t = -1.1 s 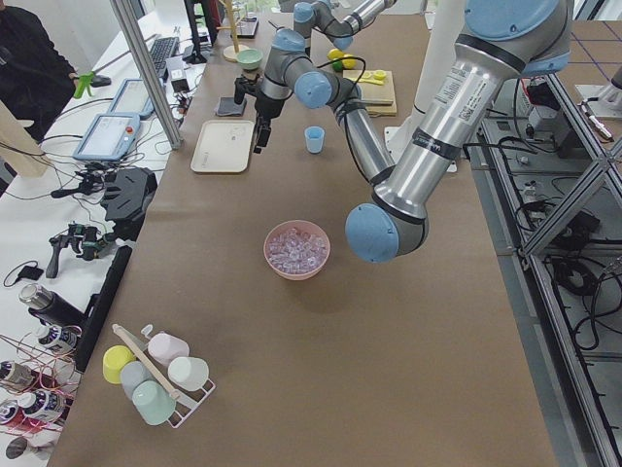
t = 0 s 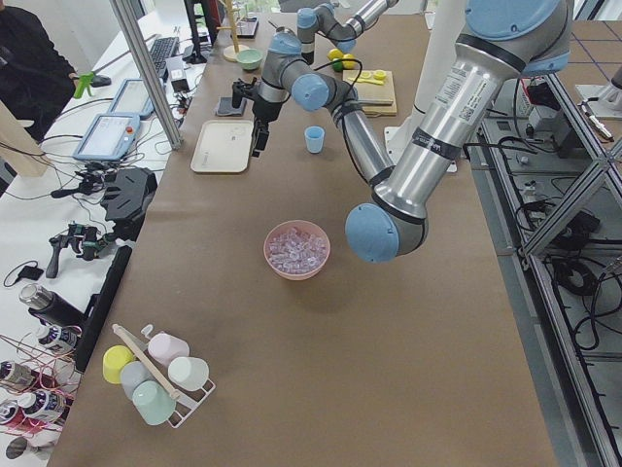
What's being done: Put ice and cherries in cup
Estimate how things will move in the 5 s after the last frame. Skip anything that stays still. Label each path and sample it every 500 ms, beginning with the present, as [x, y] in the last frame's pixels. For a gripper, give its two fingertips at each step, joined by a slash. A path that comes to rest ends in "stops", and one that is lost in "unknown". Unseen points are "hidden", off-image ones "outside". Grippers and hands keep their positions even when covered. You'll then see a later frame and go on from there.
robot's left gripper: [255, 157]/[255, 139] [255, 155]/[255, 138] [251, 156]/[252, 138] [237, 192]/[245, 173] [236, 246]/[245, 223] [245, 288]/[255, 261] [249, 301]/[259, 272] [258, 312]/[266, 282] [280, 335]/[288, 302] [291, 340]/[297, 306] [293, 345]/[298, 310]
robot's right gripper: [306, 92]/[306, 88] [306, 92]/[306, 91] [300, 87]/[300, 87] [287, 87]/[287, 87] [297, 106]/[297, 105] [312, 122]/[312, 122] [320, 129]/[320, 129] [314, 123]/[311, 115] [299, 83]/[298, 74] [290, 38]/[288, 30] [295, 15]/[293, 7]

